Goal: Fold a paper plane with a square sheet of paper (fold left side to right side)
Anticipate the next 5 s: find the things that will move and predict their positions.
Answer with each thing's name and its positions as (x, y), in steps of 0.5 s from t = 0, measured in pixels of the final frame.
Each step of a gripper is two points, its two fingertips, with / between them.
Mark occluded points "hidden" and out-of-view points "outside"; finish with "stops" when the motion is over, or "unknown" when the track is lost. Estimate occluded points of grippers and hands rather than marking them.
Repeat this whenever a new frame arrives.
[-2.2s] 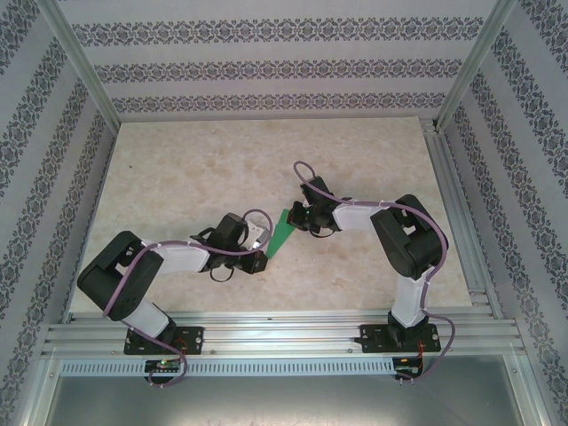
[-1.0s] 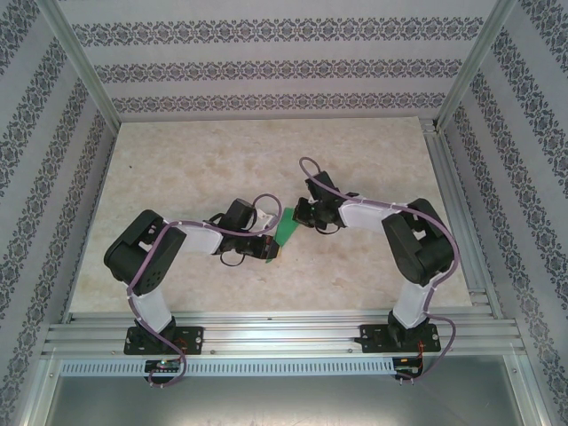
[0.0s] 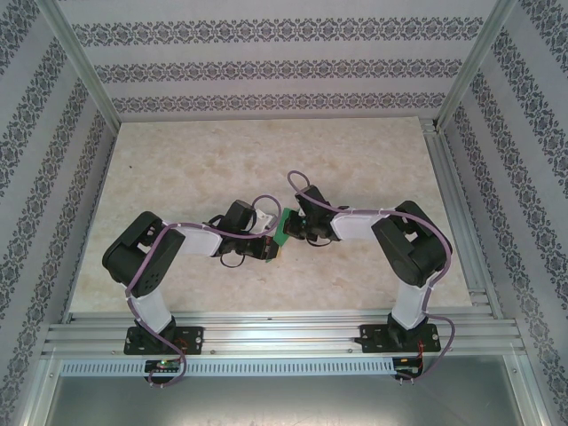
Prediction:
green paper plane: (285, 230) (287, 225) (289, 220) (291, 219) (292, 218) (292, 218) (292, 215) (295, 213) (298, 211) (299, 214) (307, 222)
robot's left gripper: (279, 254)/(279, 254) (275, 255)/(276, 255) (262, 264)/(264, 265) (265, 238)/(275, 240) (270, 235)/(277, 236) (274, 236)/(279, 236) (280, 234)/(280, 234) (282, 228)/(283, 228) (281, 230)/(281, 230) (282, 231)/(282, 231) (253, 201)/(272, 213)
robot's right gripper: (286, 230)/(286, 230) (301, 215)/(301, 215) (305, 210)/(305, 210) (318, 189)/(330, 192) (325, 215)/(336, 219) (324, 216)/(336, 220) (322, 214)/(333, 219) (320, 205)/(326, 218) (307, 201)/(315, 213) (305, 209)/(308, 212) (312, 199)/(312, 199)

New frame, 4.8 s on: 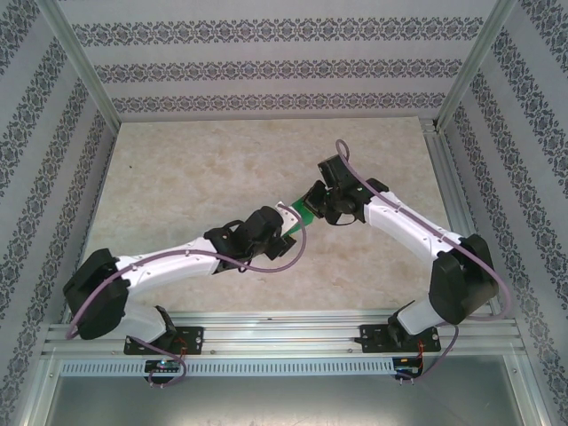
green paper plane: (300, 213) (319, 236) (316, 244) (316, 244) (313, 243) (313, 244) (313, 244) (313, 244) (314, 243) (310, 225) (304, 195)
robot's left gripper: (276, 222)/(289, 237) (254, 216)/(270, 220) (257, 224)/(273, 226) (255, 226)/(272, 228) (253, 224)/(270, 226) (252, 225)/(269, 227) (252, 225)/(269, 227) (248, 224)/(266, 226) (245, 224)/(263, 226) (242, 223)/(261, 226) (224, 222)/(249, 226)
robot's right gripper: (307, 207)/(307, 207) (317, 221)/(317, 221) (308, 228)/(321, 226) (312, 250)/(323, 249) (311, 252)/(321, 250) (313, 253)/(326, 250) (311, 253)/(321, 251) (311, 257)/(317, 256) (312, 258)/(315, 257) (315, 246)/(315, 246) (306, 203)/(306, 203)

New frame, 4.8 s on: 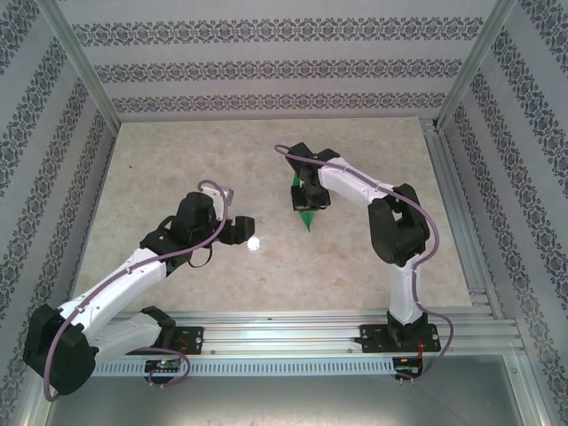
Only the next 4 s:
robot's left gripper: (230, 220)/(252, 223) (220, 225)/(246, 229) (219, 225)/(246, 229) (186, 219)/(218, 213) (140, 216)/(175, 204) (141, 215)/(175, 208) (160, 205)/(191, 203) (171, 194)/(201, 195) (171, 194)/(202, 195)
robot's right gripper: (306, 211)/(306, 211) (306, 201)/(306, 201) (305, 200)/(312, 199) (327, 181)/(340, 180) (379, 197)/(413, 205) (382, 201)/(414, 207) (377, 192)/(407, 196) (378, 186)/(409, 190) (379, 185)/(409, 189)

